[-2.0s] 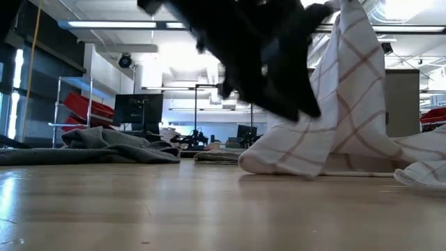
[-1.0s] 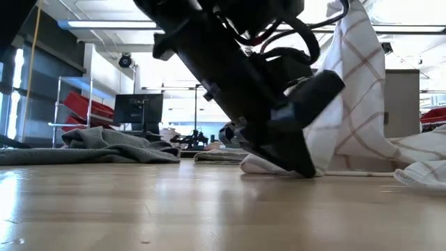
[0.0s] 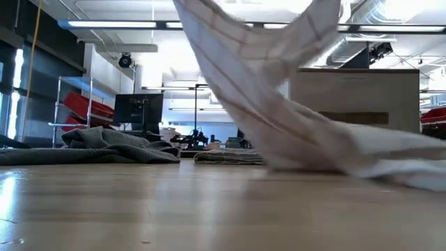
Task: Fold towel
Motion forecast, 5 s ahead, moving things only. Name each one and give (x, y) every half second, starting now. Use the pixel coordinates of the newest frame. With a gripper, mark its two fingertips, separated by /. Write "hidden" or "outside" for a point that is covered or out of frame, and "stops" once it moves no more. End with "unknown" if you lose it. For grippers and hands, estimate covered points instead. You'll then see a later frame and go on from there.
white towel with red checks: (301, 105) (258, 119) (181, 101) (185, 94) (196, 88) (207, 85) (219, 81) (223, 89) (223, 105) (220, 122) (222, 136)

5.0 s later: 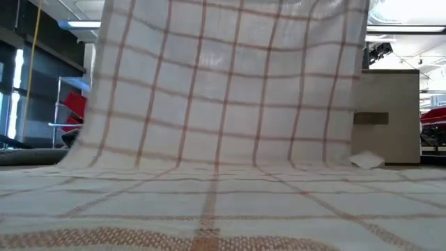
white towel with red checks: (222, 136) (226, 144) (226, 147) (225, 149) (224, 152) (223, 160) (223, 176) (223, 190) (223, 190) (224, 190) (227, 191)
left gripper: outside outside (63, 10)/(66, 8) outside outside outside outside outside outside (17, 164)/(31, 159) (51, 126)/(61, 124)
right gripper: outside (369, 12)/(373, 13) (397, 24)/(401, 26) outside outside outside outside outside outside (434, 173)/(416, 170) (412, 153)/(401, 150)

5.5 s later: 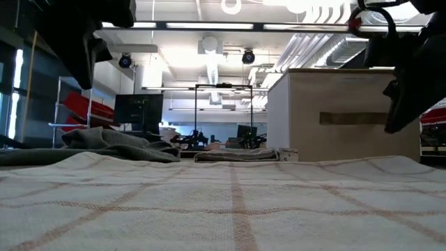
white towel with red checks: (230, 192) (230, 192) (230, 192) (231, 192) (231, 192) (231, 192) (224, 188) (226, 176) (225, 166) (223, 157) (223, 158)
left gripper: (85, 89)/(90, 88) (83, 86)/(88, 85) (89, 86)/(94, 84) (90, 108)/(98, 109) (91, 130)/(103, 134) (82, 162)/(98, 159) (88, 165)/(92, 165) (101, 142)/(105, 142) (78, 106)/(82, 105) (55, 71)/(60, 69) (17, 79)/(22, 77)
right gripper: (390, 133)/(386, 130) (383, 154)/(374, 153) (381, 169)/(368, 164) (378, 170)/(369, 166) (374, 170)/(369, 168) (374, 170)/(369, 168) (371, 170)/(367, 168) (350, 105)/(346, 103) (394, 102)/(392, 100) (437, 98)/(437, 96) outside

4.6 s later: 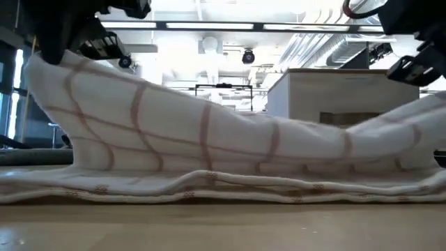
white towel with red checks: (223, 155) (223, 158) (223, 169) (223, 174) (223, 174) (223, 174) (226, 173) (226, 173) (226, 173) (231, 172) (259, 167)
left gripper: (51, 63)/(56, 62) (8, 83)/(14, 81) (6, 92)/(12, 90) (14, 96)/(21, 96) (63, 109)/(79, 117) (14, 171)/(38, 169) (17, 153)/(28, 151) (19, 142)/(26, 139) (29, 147)/(36, 145) (31, 149)/(38, 147) (83, 139)/(93, 135)
right gripper: (445, 98)/(445, 96) outside outside outside outside (445, 166)/(445, 164) (407, 152)/(401, 148) (431, 114)/(423, 112) (438, 159)/(412, 154) (420, 164)/(408, 161) (408, 132)/(403, 131)

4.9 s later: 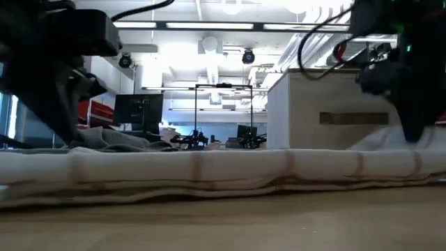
white towel with red checks: (247, 171) (307, 150) (301, 141) (296, 132) (268, 150) (266, 152) (251, 166) (247, 167) (247, 167) (233, 171) (221, 172)
left gripper: (70, 145)/(81, 142) (135, 114)/(141, 109) (136, 145)/(142, 141) (138, 177)/(144, 172) (141, 178)/(148, 172) (143, 178)/(150, 172) (125, 173)/(132, 165) (155, 86)/(159, 82) (223, 128)/(231, 114) (197, 171)/(203, 167) (174, 153)/(181, 147)
right gripper: (415, 143)/(410, 142) (380, 89)/(377, 87) (331, 68)/(328, 66) (282, 47)/(279, 44) (206, 85)/(203, 82) (198, 88)/(195, 84) (213, 75)/(205, 36) (314, 101)/(307, 99) (323, 151)/(315, 148) (325, 157)/(315, 155) (301, 146)/(293, 143)

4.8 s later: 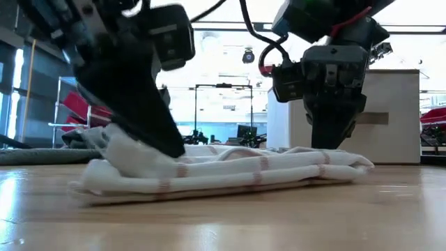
white towel with red checks: (220, 172) (223, 172) (213, 172) (192, 173) (181, 174) (178, 173) (190, 172) (185, 174) stops
left gripper: (176, 158)/(184, 152) (169, 146)/(177, 139) (132, 160)/(145, 156) (139, 116)/(146, 111) (91, 160)/(106, 157) (80, 164)/(95, 158) (89, 173)/(106, 167) (115, 101)/(130, 94) (179, 76)/(186, 69) (200, 72)/(203, 67) (199, 96)/(202, 93)
right gripper: (325, 155)/(315, 153) (265, 134)/(259, 130) (263, 159)/(255, 153) (260, 144)/(255, 142) (315, 167)/(305, 162) (290, 162)/(280, 158) (280, 153)/(270, 149) (310, 73)/(299, 68) (300, 25)/(293, 23) (292, 10)/(288, 7) (302, 13)/(298, 11)

